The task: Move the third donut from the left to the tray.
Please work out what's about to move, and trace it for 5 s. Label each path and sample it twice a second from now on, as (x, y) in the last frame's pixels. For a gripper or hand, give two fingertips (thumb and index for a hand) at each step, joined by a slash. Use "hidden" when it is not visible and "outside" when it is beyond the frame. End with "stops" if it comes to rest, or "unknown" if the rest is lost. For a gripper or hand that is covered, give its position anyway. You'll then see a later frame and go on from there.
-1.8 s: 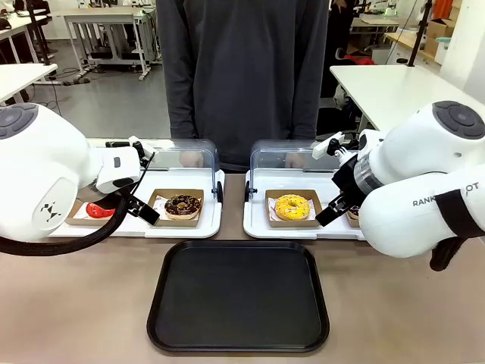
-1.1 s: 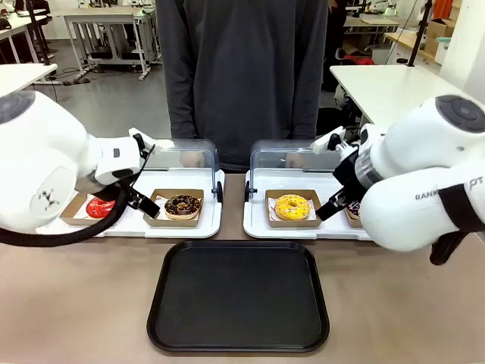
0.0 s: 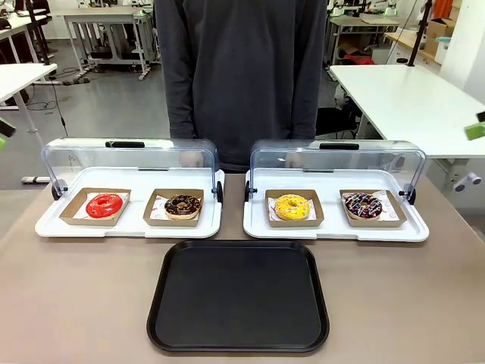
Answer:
hand on the right: (288, 165)/(294, 172) (287, 165)/(293, 172) (287, 165)/(293, 172) (287, 165)/(293, 172) (287, 165)/(293, 172) (287, 165)/(293, 172) (286, 165)/(293, 172) (287, 158)/(293, 167) (293, 128)/(293, 143) (290, 118)/(288, 138) (285, 124)/(285, 145)
robot's left gripper: outside/(9, 140) outside outside/(7, 139) stops
robot's right gripper: (477, 122)/(465, 134) outside outside outside stops

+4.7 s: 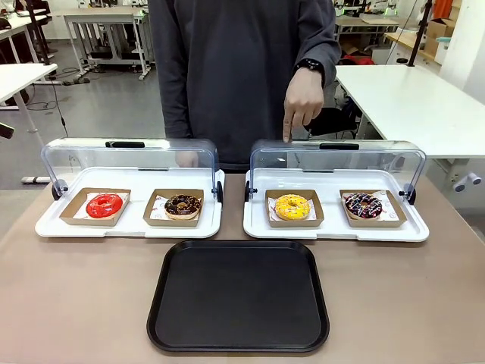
hand on the left: (196, 164)/(189, 171) (187, 164)/(180, 171) (174, 164)/(167, 171) (179, 164)/(172, 171) (188, 164)/(181, 171) (192, 164)/(185, 171) stops
hand on the right: (287, 119)/(286, 141) (283, 127)/(285, 147) stops
robot's right gripper: outside outside outside outside (468, 124)/(462, 142) (393, 149)/(395, 183) (331, 183)/(337, 220) (326, 198)/(330, 233) (326, 196)/(330, 231) (322, 205)/(326, 236) (313, 203)/(317, 233)

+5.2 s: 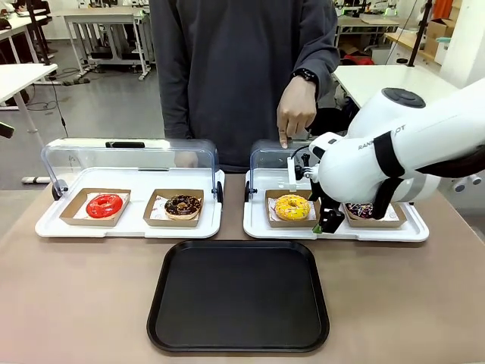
yellow donut in paper box: (293, 208) (293, 208) (293, 208) (293, 208) (292, 206) (293, 205) (292, 202) (289, 206) (285, 209) (269, 226) (242, 256)
hand on the right: (281, 127)/(285, 147) (281, 127)/(285, 147) (281, 127)/(285, 147) (280, 127)/(285, 147) (280, 127)/(285, 147) (280, 127)/(285, 148) (268, 132)/(276, 149) (274, 144)/(282, 158) (281, 157)/(287, 167) (285, 165)/(291, 172) (286, 165)/(292, 172)
robot's right gripper: (311, 203)/(314, 232) (312, 203)/(315, 231) (312, 205)/(315, 232) (312, 210)/(315, 230) (313, 220)/(313, 226) (314, 224)/(314, 224) (313, 220)/(313, 220) (321, 198)/(321, 199) (324, 220)/(324, 221) (295, 250)/(295, 251) (266, 285)/(267, 285)

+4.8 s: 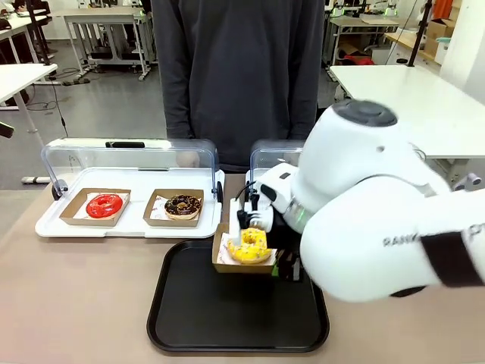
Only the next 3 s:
yellow donut in paper box: (247, 248) (236, 269) (237, 276) (239, 278) stops
robot's right gripper: (275, 274)/(275, 275) (263, 295)/(263, 296) (263, 304)/(263, 305) (266, 295)/(267, 316) (271, 280)/(272, 306) (277, 258)/(281, 301) (277, 258)/(281, 301)

